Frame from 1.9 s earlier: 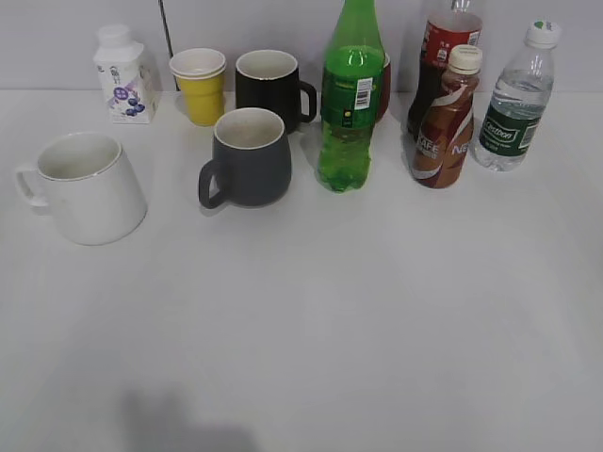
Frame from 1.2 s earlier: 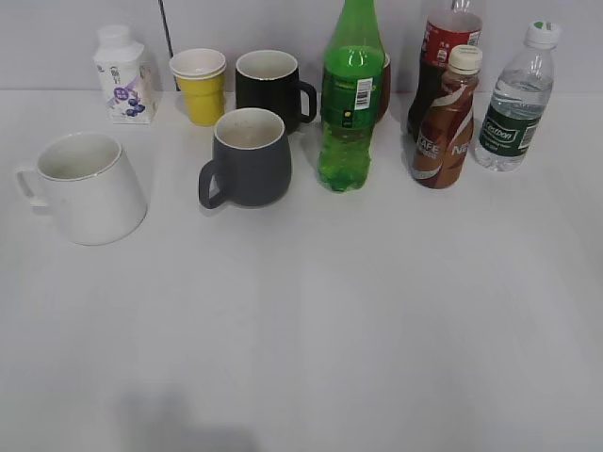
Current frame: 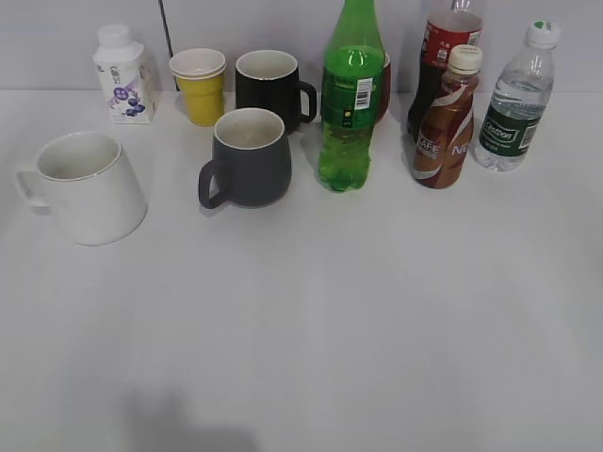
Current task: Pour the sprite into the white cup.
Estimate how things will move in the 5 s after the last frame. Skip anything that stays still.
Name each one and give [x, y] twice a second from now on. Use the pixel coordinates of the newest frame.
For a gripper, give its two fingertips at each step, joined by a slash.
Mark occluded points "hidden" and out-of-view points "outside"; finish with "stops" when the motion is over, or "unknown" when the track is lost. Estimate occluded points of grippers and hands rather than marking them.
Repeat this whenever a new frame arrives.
white mug: [88, 188] [88, 188] [88, 188] [88, 188] [88, 187] [94, 184] [94, 175] [74, 141] [64, 134] [59, 123] [69, 118]
robot's left gripper: outside outside outside outside/[24, 203] [19, 184]/[47, 185] [42, 169]/[47, 170] [36, 160]/[40, 160] [8, 115]/[13, 116] outside/[0, 104] outside outside
robot's right gripper: outside outside outside outside outside outside outside outside [545, 37]/[601, 30] [356, 137]/[412, 121] [317, 107]/[367, 99]

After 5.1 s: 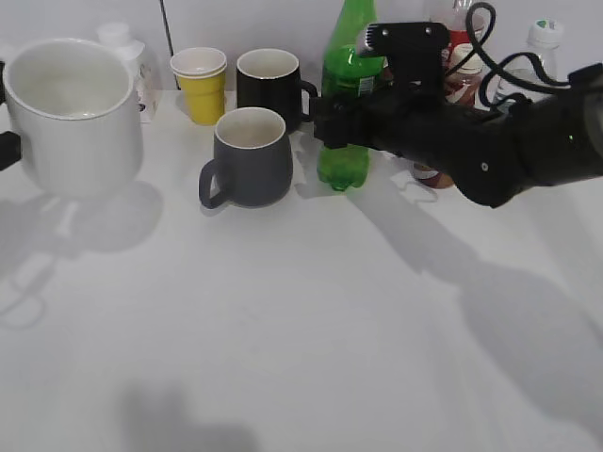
white mug: [72, 118] [134, 179] [166, 199] [173, 210] [180, 221] [181, 218] [182, 215] [167, 181] [110, 122] [126, 175] [125, 176]
green Sprite bottle: [351, 95] [334, 76] [288, 55] [291, 47] [294, 40] [293, 47] [293, 54] [312, 64] [333, 107] [350, 117] [357, 113]
robot's left gripper: [3, 67]/[8, 69] [80, 124]/[85, 127] [121, 146]/[126, 149] [128, 155]/[132, 158] [128, 156]/[132, 159] [128, 156]/[132, 159] [127, 157]/[132, 160] [116, 117]/[121, 120] [41, 94]/[46, 95] [72, 156]/[77, 157] [56, 170]/[76, 172]
robot's right gripper: [317, 108]/[360, 100] [311, 82]/[337, 53] [293, 84]/[295, 34] [292, 65]/[282, 15] [287, 25]/outside [286, 23]/outside [291, 59]/[287, 8] [293, 78]/[321, 46] [303, 143]/[335, 125] [311, 145]/[344, 126] [312, 144]/[345, 126]

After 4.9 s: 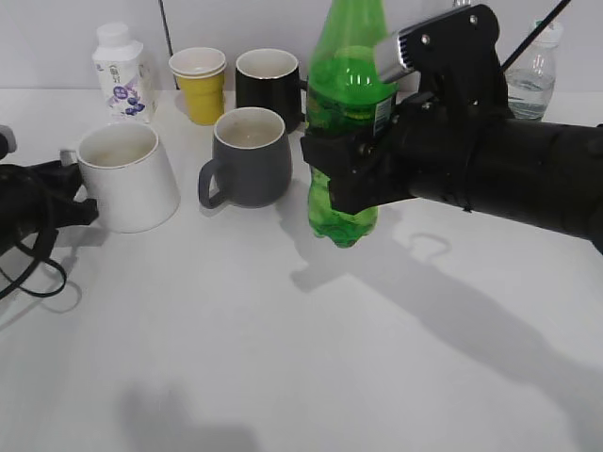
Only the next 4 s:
green Sprite bottle: [350, 117] [394, 96] [379, 116] [374, 121] stops
robot's left gripper: [61, 170]/[80, 172] [20, 177]/[43, 180] [4, 165]/[28, 168] outside outside stops
robot's right gripper: [311, 145]/[344, 126] [370, 104]/[404, 96] [342, 141]/[387, 127] [365, 28]/[430, 9] [571, 47]/outside outside stops

